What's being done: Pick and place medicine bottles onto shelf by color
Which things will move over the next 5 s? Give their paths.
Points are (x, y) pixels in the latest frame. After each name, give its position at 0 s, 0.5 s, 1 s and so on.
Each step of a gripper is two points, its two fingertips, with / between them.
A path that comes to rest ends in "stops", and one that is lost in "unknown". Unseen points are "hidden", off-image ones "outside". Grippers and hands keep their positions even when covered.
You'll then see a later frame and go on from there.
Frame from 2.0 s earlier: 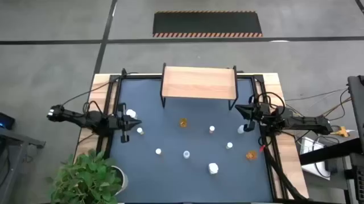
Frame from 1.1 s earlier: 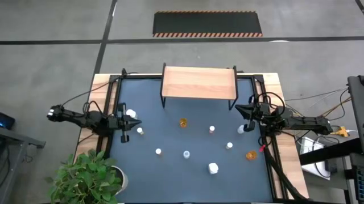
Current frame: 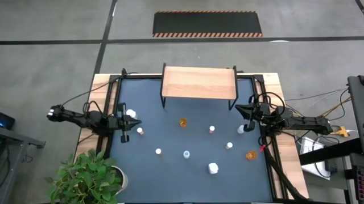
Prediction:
robot's left gripper: (144, 124)/(144, 124) (144, 122)/(144, 122) (141, 117)/(141, 117) (140, 107)/(140, 107) (142, 104)/(142, 104) (147, 102)/(147, 102) (135, 110)/(135, 110) (131, 110)/(134, 115) (132, 109)/(134, 118) stops

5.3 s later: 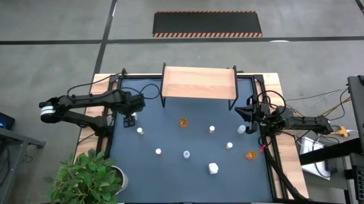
white medicine bottle with blue label: (131, 115) (131, 115) (130, 116) (127, 117) hidden (128, 118) (129, 118) (135, 118) (144, 120) (166, 126) (186, 127)
robot's left gripper: (131, 108)/(132, 117) (132, 110)/(133, 118) (132, 112)/(133, 116) (140, 110)/(141, 110) (127, 113)/(128, 119) (125, 113)/(126, 122) (127, 113)/(128, 122) (127, 115)/(127, 120) (140, 114)/(142, 119) (161, 121)/(163, 127) (181, 122)/(183, 128)

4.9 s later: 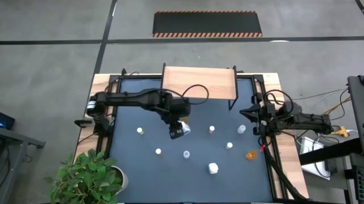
white medicine bottle with blue label: (184, 128) (196, 124) (186, 98) (175, 89) (173, 90) (172, 89) (172, 89) (171, 88) hidden hidden (171, 87)
robot's left gripper: (178, 122)/(180, 128) (190, 116)/(191, 123) (186, 89)/(187, 96) (172, 84)/(172, 91) (168, 84)/(168, 91) (168, 83)/(169, 90) (169, 82)/(170, 89) (170, 81)/(171, 88) (172, 96)/(171, 100) (164, 86)/(164, 87) (169, 76)/(169, 77)

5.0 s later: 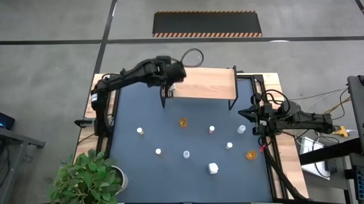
robot's left gripper: (169, 76)/(169, 77) (170, 76)/(170, 76) (172, 81)/(172, 81) (172, 81)/(172, 81) (170, 77)/(170, 77) (172, 81)/(172, 81) (177, 83)/(177, 83) (167, 96)/(167, 96) (170, 93)/(170, 93) (176, 87)/(176, 87) (164, 73)/(164, 73)

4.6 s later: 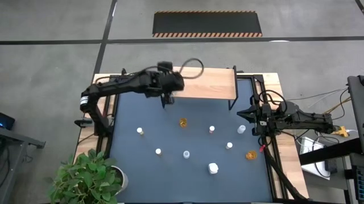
robot's left gripper: (173, 80)/(173, 80) (164, 75)/(164, 75) (166, 81)/(166, 81) (169, 86)/(169, 86) (177, 83)/(177, 83) (178, 86)/(178, 86) (174, 87)/(174, 87) (170, 85)/(170, 85) (169, 85)/(169, 85) (176, 94)/(176, 94) (169, 102)/(169, 102)

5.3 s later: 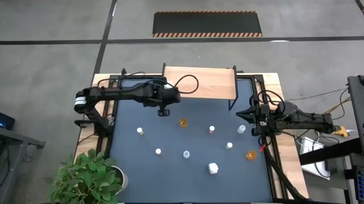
robot's left gripper: (167, 95)/(167, 95) (166, 92)/(166, 92) (166, 91)/(166, 91) (187, 105)/(187, 105) (204, 114)/(204, 114) (209, 113)/(209, 113) (206, 116)/(206, 116) (196, 116)/(196, 116) (182, 112)/(182, 112) (177, 113)/(177, 113) (177, 113)/(177, 113)
robot's right gripper: (233, 115)/(233, 115) (233, 115)/(233, 115) (233, 115)/(233, 115) (233, 115)/(233, 115) (233, 115)/(233, 115) (231, 118)/(231, 118) (223, 122)/(223, 122) (219, 125)/(219, 125) (210, 126)/(210, 126) (215, 129)/(215, 129) (213, 130)/(214, 125)

